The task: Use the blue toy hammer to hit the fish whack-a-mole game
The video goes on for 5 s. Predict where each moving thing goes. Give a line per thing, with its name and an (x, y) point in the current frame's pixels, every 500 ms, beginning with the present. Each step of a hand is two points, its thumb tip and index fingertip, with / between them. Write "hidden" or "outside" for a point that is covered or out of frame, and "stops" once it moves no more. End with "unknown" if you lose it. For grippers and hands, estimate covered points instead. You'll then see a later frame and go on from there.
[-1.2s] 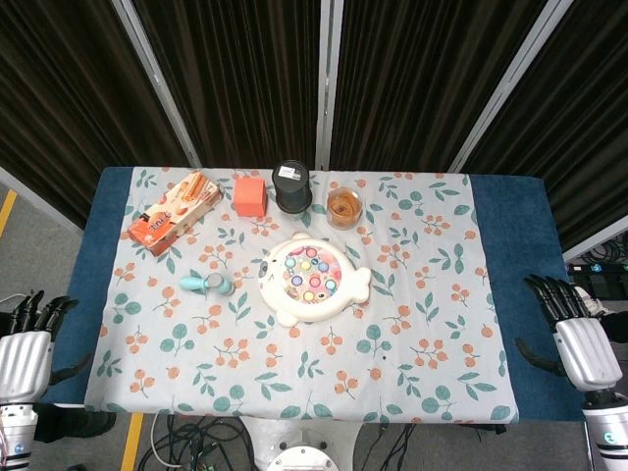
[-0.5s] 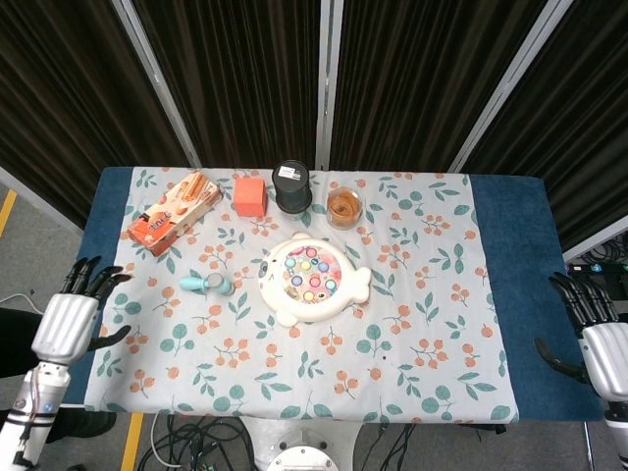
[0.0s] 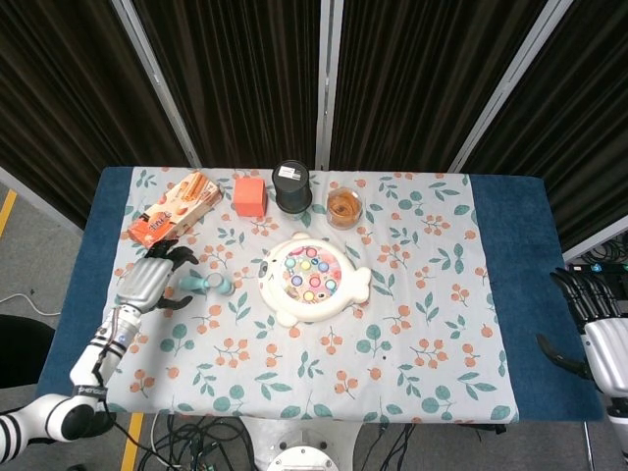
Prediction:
light blue toy hammer: (208, 284) (208, 284) (208, 284) (208, 284) (208, 284) (208, 284) (208, 284) (209, 281) (223, 273) (249, 265) (277, 259)
left robot hand: (191, 297)/(198, 262) (205, 297)/(211, 269) (210, 295)/(216, 271) (211, 292)/(215, 272) (214, 291)/(217, 272) (214, 292)/(216, 274) (214, 292)/(216, 275) (214, 289)/(216, 272) (227, 280)/(228, 264) (251, 271)/(252, 255) (277, 265)/(280, 248)
right robot hand: (539, 335)/(551, 273) (534, 331)/(543, 269) (532, 329)/(542, 267) (533, 329)/(544, 266) (534, 329)/(545, 267) (536, 329)/(546, 267) (534, 330)/(546, 268) (535, 330)/(546, 268) (539, 333)/(551, 271) (544, 337)/(557, 275) (548, 339)/(563, 278)

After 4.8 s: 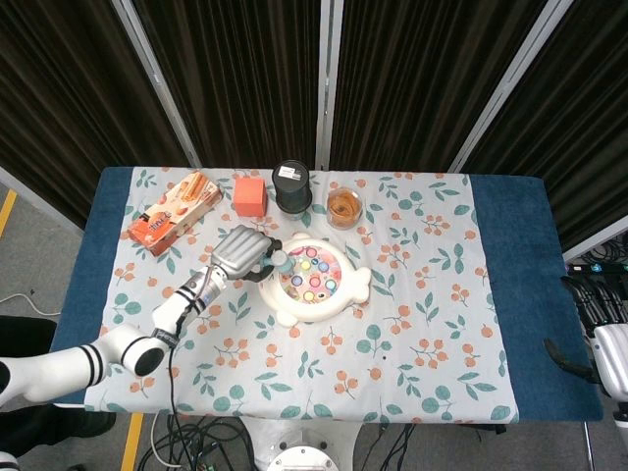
light blue toy hammer: (272, 261) (285, 256) (285, 256) (281, 256) (275, 249) (220, 266) (216, 280) (209, 286) (205, 285) stops
left robot hand: (272, 267)/(276, 251) (284, 261)/(287, 244) (284, 262)/(289, 245) (281, 262)/(285, 244) (275, 255)/(279, 237) (223, 273)/(225, 259) (218, 286)/(218, 271) (211, 296)/(219, 268) (210, 296)/(218, 266) (207, 289)/(213, 249) (129, 285)/(122, 234)

